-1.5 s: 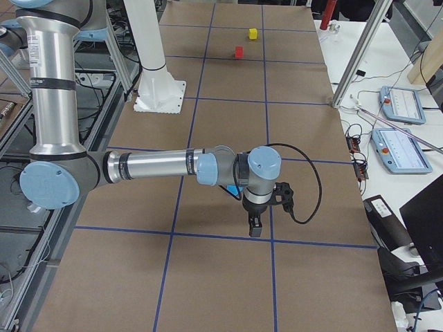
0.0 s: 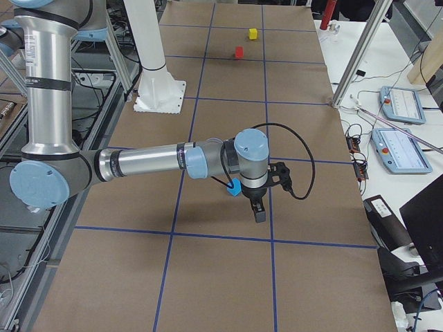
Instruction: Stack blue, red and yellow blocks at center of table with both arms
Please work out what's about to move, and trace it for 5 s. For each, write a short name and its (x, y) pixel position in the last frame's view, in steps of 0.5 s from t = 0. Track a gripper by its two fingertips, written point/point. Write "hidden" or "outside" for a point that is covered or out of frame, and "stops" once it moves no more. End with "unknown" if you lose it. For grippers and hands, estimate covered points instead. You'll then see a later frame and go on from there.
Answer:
blue block: (235, 187) (235, 187) (235, 187) (235, 187) (235, 187) (235, 187) (237, 176) (242, 144) (248, 112) (248, 99) (245, 98)
robot's right gripper: (253, 195)/(259, 218) (253, 176)/(251, 197) (240, 172)/(232, 189) (242, 172)/(232, 187) (245, 179)/(235, 193) (241, 182)/(231, 196) (240, 182)/(235, 190) (250, 147)/(249, 155) (254, 106)/(255, 113) (249, 94)/(250, 100) (245, 95)/(246, 101)

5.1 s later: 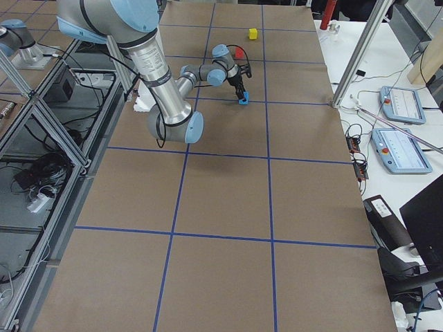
red block: (239, 52) hidden hidden (239, 52) (239, 52) (239, 52) (239, 52) (239, 52) (242, 53) (244, 63) (245, 78)
robot's left gripper: outside outside outside (257, 12)/(253, 16) (247, 36)/(244, 42) (242, 43)/(239, 50) (240, 46)/(237, 53) (239, 50)/(238, 55) (242, 51)/(240, 56) (246, 57)/(244, 62) (245, 78)/(244, 84)
robot's right gripper: (244, 94)/(245, 102) (250, 86)/(250, 97) (282, 83)/(286, 95) (301, 123)/(313, 140) (282, 172)/(296, 193) (275, 183)/(288, 205) (275, 184)/(288, 206) (276, 183)/(289, 205) (277, 184)/(290, 206) (273, 197)/(283, 220) (271, 201)/(281, 225)

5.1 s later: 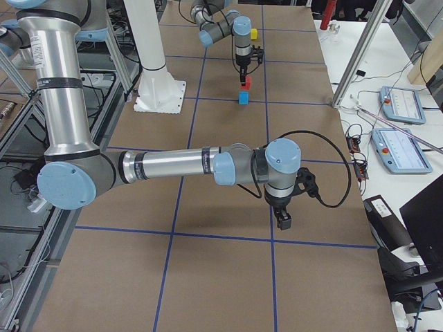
red block: (246, 82) (245, 86) (244, 89) stops
robot's left gripper: (244, 80)/(244, 86) (244, 85)/(242, 91) (243, 85)/(242, 92) (243, 86)/(242, 92) (243, 84)/(242, 92) (247, 68)/(244, 77) (255, 37)/(248, 44) (257, 21)/(249, 27) (258, 21)/(249, 25) (256, 22)/(246, 24) (256, 19)/(251, 23)

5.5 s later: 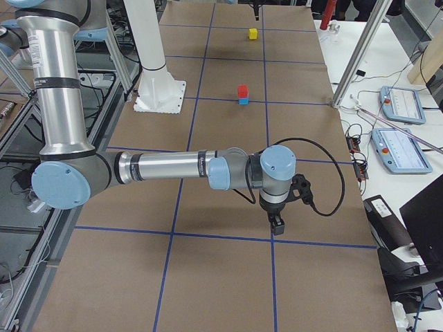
yellow block: (253, 34) (253, 34) (253, 34) (253, 34) (253, 34) (261, 39) (270, 46) (262, 59) (254, 72) (246, 84) (246, 84)
robot's left gripper: (257, 14)/(258, 21) (253, 21)/(255, 28) (253, 28)/(254, 34) (252, 31)/(253, 38) (254, 34)/(254, 38) (266, 36)/(266, 40) (267, 52)/(266, 56) (250, 75)/(250, 81) (245, 84)/(245, 89) stops

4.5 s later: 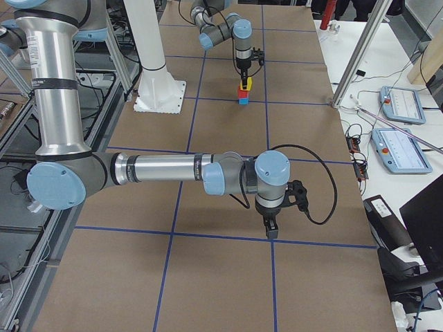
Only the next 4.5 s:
robot's left gripper: (245, 83)/(245, 89) (244, 82)/(245, 89) (244, 79)/(245, 88) (244, 50)/(241, 60) (263, 7)/(256, 15) outside outside outside outside outside

